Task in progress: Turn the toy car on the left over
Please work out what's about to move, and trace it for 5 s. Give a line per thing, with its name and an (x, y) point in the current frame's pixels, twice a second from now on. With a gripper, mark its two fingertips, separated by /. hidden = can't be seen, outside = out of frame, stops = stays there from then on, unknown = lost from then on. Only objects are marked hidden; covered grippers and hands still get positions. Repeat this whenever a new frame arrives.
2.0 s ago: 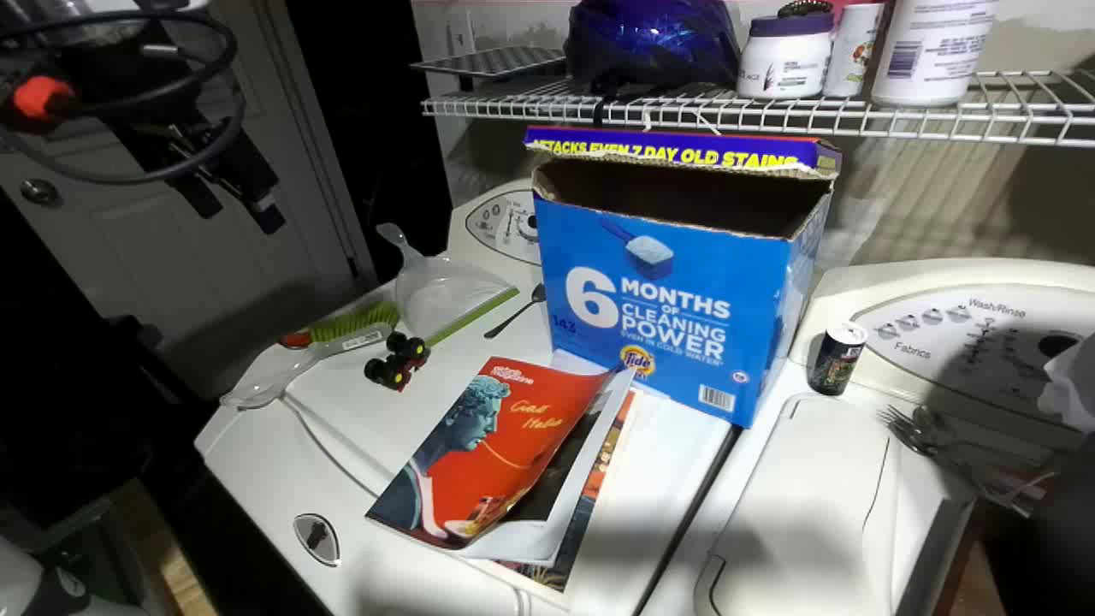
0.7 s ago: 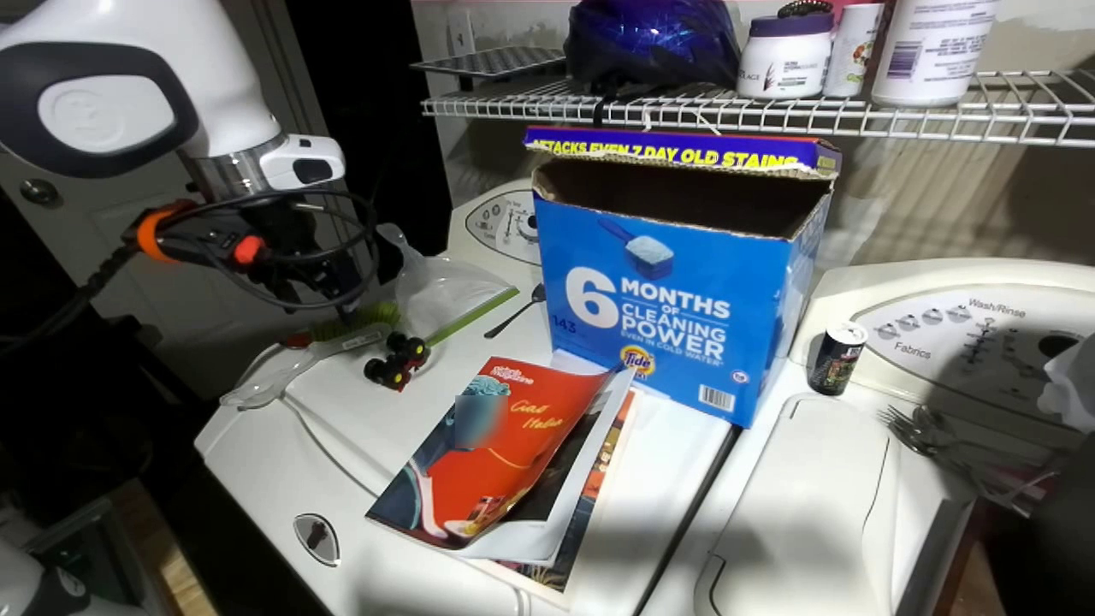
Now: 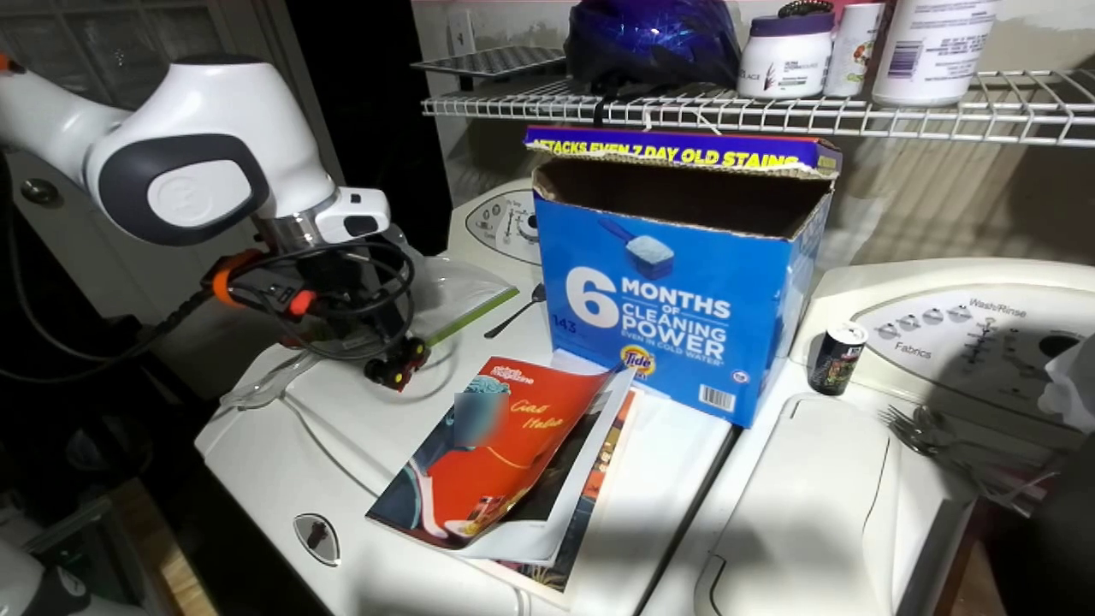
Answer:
red toy car with black and yellow wheels: (397, 361) (397, 361) (400, 363) (374, 378) (335, 399) (324, 389) (313, 380) (345, 371) (366, 361) hidden hidden
gripper: (392, 353)/(346, 337) (396, 379)/(354, 360) (400, 387)/(363, 371) (382, 391)/(355, 378) (332, 399)/(307, 379) (303, 403)/(284, 373) (310, 402)/(299, 368) (339, 397)/(336, 360) (351, 385)/(355, 348) (327, 351)/(336, 313) (314, 374)/(329, 339)

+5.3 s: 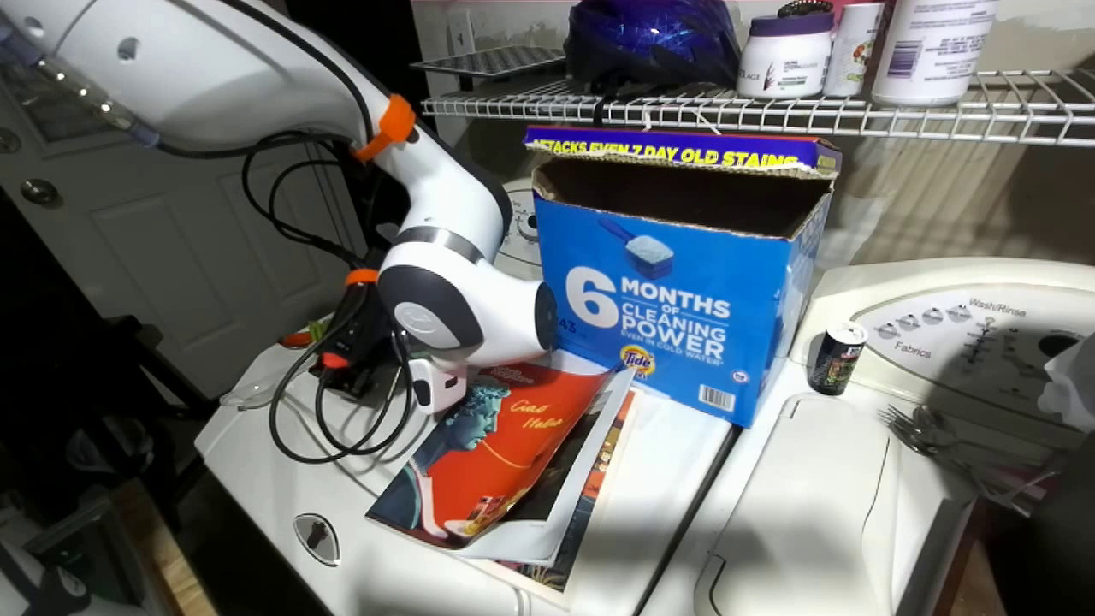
gripper: (312, 376)/(330, 342) (326, 375)/(346, 343) (331, 379)/(354, 347) (331, 385)/(354, 353) (317, 370)/(339, 338) (288, 362)/(311, 329) (283, 376)/(307, 344) (286, 381)/(310, 349) (286, 388)/(312, 357) (290, 397)/(315, 368) (296, 401)/(320, 373)

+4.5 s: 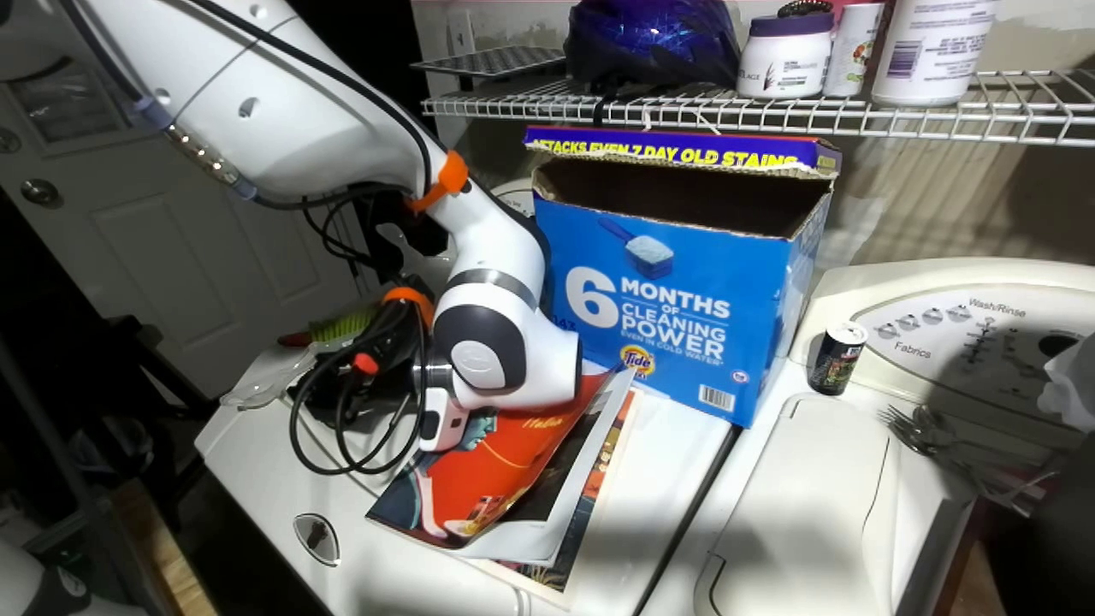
red toy car with black and yellow wheels: (335, 402) (334, 411) (340, 417) (347, 423) (355, 432) (362, 444) (371, 465) (376, 478) (380, 484) (395, 469) (414, 446)
gripper: (289, 397)/(315, 368) (296, 400)/(320, 372) (303, 405)/(326, 378) (313, 411)/(334, 384) (319, 418)/(340, 391) (323, 428)/(347, 400) (330, 451)/(356, 422) (333, 464)/(361, 434) (354, 471)/(380, 440) (387, 480)/(409, 446) (425, 467)/(440, 435)

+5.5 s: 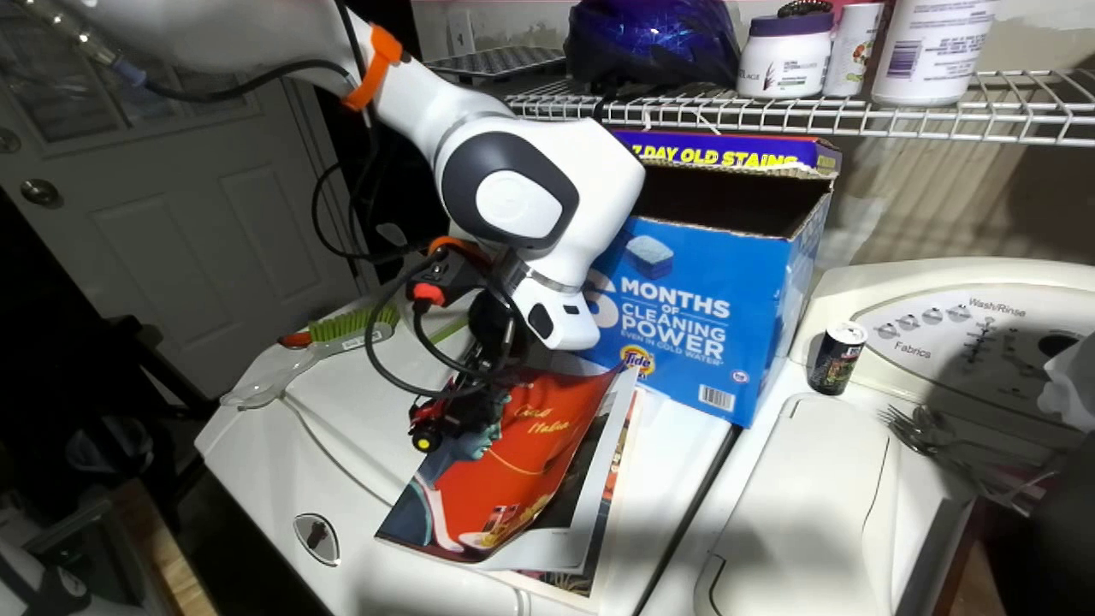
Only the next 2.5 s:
red toy car with black and yellow wheels: (431, 424) (424, 416) (424, 408) (412, 394) (410, 388) (409, 382)
purple-edged detergent box lid: (681, 154) (683, 137) (684, 131) (682, 137) (682, 146) (681, 154)
gripper: (443, 433)/(455, 405) (434, 421)/(437, 395) (449, 413)/(441, 390) (427, 391)/(415, 371) (424, 395)/(408, 378) (443, 381)/(415, 363)

